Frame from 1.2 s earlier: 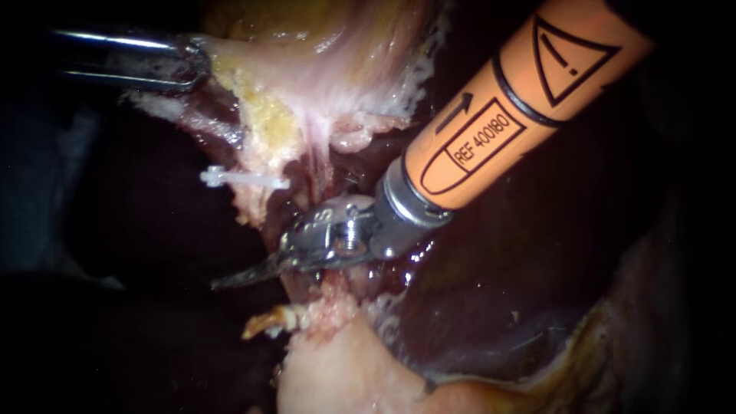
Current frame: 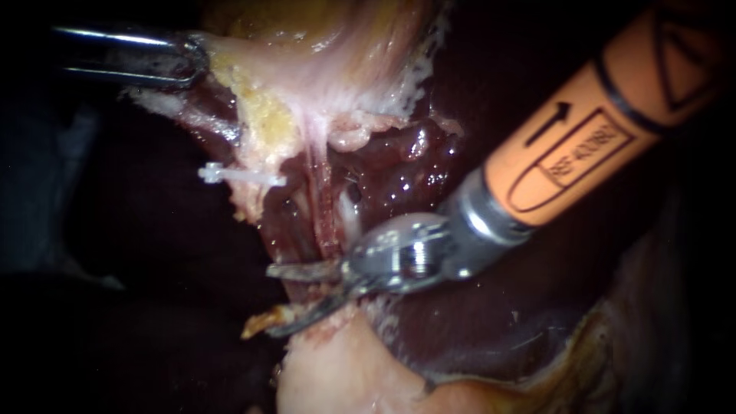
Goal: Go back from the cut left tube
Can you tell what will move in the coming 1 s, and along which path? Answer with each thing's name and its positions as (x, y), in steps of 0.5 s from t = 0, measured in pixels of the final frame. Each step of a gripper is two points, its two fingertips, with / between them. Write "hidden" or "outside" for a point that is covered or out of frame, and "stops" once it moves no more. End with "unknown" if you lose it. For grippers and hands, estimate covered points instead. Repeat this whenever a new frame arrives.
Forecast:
right gripper: (268, 271)/(268, 334) (417, 214)/(421, 286) (453, 199)/(457, 273)

